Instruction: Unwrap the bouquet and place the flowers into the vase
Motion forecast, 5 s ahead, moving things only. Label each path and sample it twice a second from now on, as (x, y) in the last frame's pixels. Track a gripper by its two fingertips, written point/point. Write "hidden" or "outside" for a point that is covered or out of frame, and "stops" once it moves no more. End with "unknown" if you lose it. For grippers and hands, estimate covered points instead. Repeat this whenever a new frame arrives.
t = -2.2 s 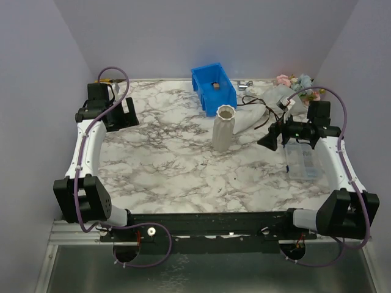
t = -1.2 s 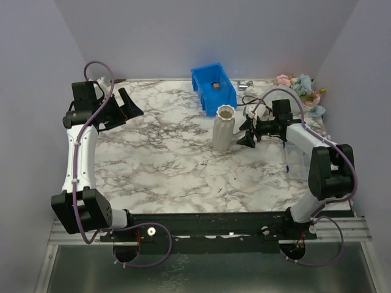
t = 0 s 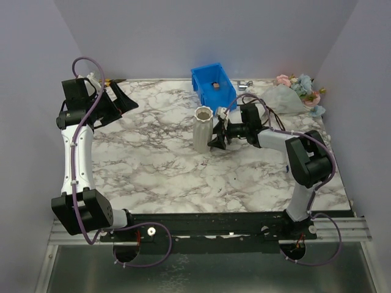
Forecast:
white ribbed vase: (203, 129) (193, 124) (184, 118) (175, 113) (175, 112) (175, 110) (174, 98) (172, 87) stops
flower bouquet in white wrapping: (279, 104) (279, 104) (279, 104) (279, 104) (279, 104) (279, 104) (279, 104) (279, 104) (279, 104) (277, 107) (266, 121)
dark brown ribbon: (264, 110) (264, 110) (264, 110) (264, 110) (264, 110) (264, 110) (264, 110) (264, 110) (264, 110) (263, 112) (253, 127)
robot's left gripper: (122, 114)/(138, 104) (125, 131)/(140, 120) (135, 144)/(149, 136) (163, 145)/(173, 143) (172, 138)/(181, 135) (173, 132)/(182, 128) (171, 121)/(180, 117) (168, 109)/(179, 105) (168, 118)/(182, 115) (171, 118)/(188, 119) (170, 123)/(186, 128)
robot's right gripper: (207, 145)/(209, 133) (188, 135)/(192, 126) (180, 128)/(185, 120) (198, 131)/(204, 122) (223, 130)/(232, 123) (229, 129)/(239, 123) (238, 127)/(248, 121) (253, 118)/(263, 115) (249, 115)/(264, 117) (250, 115)/(256, 119) (250, 140)/(250, 140)

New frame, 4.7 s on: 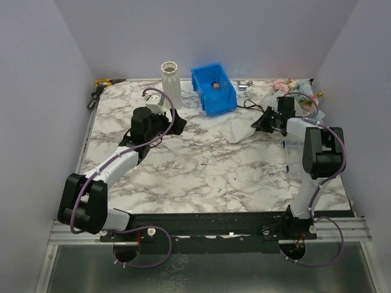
flower bouquet in white wrapping: (275, 109) (260, 130) (229, 153) (225, 153) (221, 154) (219, 154) stops
dark brown ribbon: (261, 114) (247, 135) (220, 160) (220, 162) (220, 163) (221, 164) (221, 165) (221, 166) (222, 166) (224, 165) (222, 163)
blue plastic bin: (214, 89) (214, 89) (207, 92) (205, 93) stops
robot's left gripper: (170, 119)/(187, 122) (170, 128)/(186, 135) (170, 143)/(184, 155) (181, 161)/(185, 169) (201, 147)/(203, 151) (209, 150)/(209, 155) (213, 153)/(213, 160) (210, 157)/(210, 165) (212, 158)/(212, 165) (215, 157)/(216, 159) (213, 151)/(213, 151)
robot's right gripper: (252, 126)/(253, 126) (244, 151)/(244, 151) (226, 176)/(226, 176) (223, 176)/(228, 173) (234, 150)/(238, 149) (226, 147)/(228, 146) (224, 150)/(226, 150) stops

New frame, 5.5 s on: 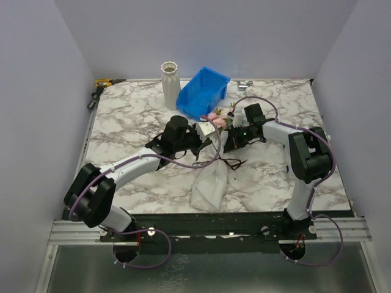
dark brown ribbon: (219, 161) (217, 156) (213, 145) (208, 140) (198, 142) (195, 155) (195, 155) (195, 155) (196, 155) (196, 154) (194, 150)
robot's left gripper: (212, 142)/(212, 142) (210, 126)/(210, 126) (195, 92)/(195, 92) (180, 83)/(180, 83) (151, 102)/(151, 102) (152, 128)/(164, 135) (215, 152)/(215, 158) (227, 156)/(225, 161) (230, 161)/(229, 166) (233, 159)/(233, 159) (239, 135)/(239, 135)

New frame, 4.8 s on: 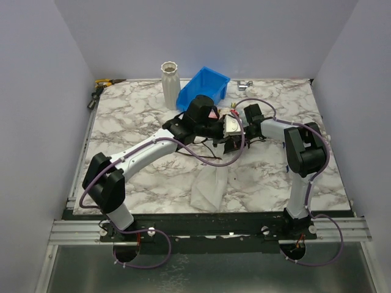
dark brown ribbon: (194, 151) (195, 149) (195, 147) (205, 153) (211, 158) (216, 163) stops
robot's left gripper: (239, 140)/(239, 140) (242, 120)/(242, 120) (248, 115)/(248, 115) (230, 118)/(230, 118) (210, 157)/(210, 161) (218, 154)/(217, 157) (219, 155)/(219, 159) (221, 158)/(221, 158) (233, 145)/(233, 145) (223, 154)/(223, 156) (222, 157)/(222, 161)

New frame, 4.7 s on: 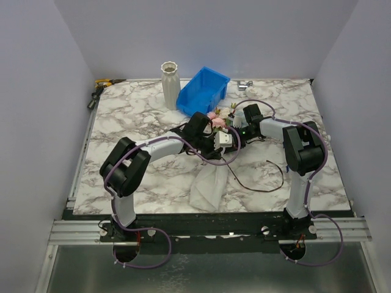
robot's left gripper: (222, 157)/(222, 159) (221, 156)/(221, 161) (220, 155)/(221, 162) (221, 157)/(221, 157) (227, 145)/(227, 146) (220, 155)/(220, 160) (221, 156)/(221, 156) (215, 143)/(215, 144) (215, 150)/(215, 153) (219, 151)/(220, 154) (215, 150)/(215, 150)

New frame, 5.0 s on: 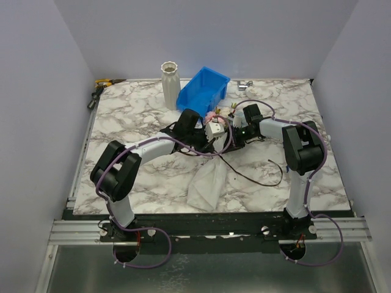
dark brown ribbon: (218, 161) (218, 161) (218, 161) (217, 160) (216, 160) (216, 160) (216, 160) (215, 160) (210, 157) stops
robot's left gripper: (215, 150)/(215, 150) (205, 151)/(206, 152) (217, 145)/(218, 150) (214, 152)/(215, 155) (210, 157)/(210, 159) (204, 155)/(204, 157) (211, 149)/(212, 157) (211, 154)/(211, 155) (194, 143)/(194, 143) (204, 144)/(206, 150) (204, 148)/(205, 156)

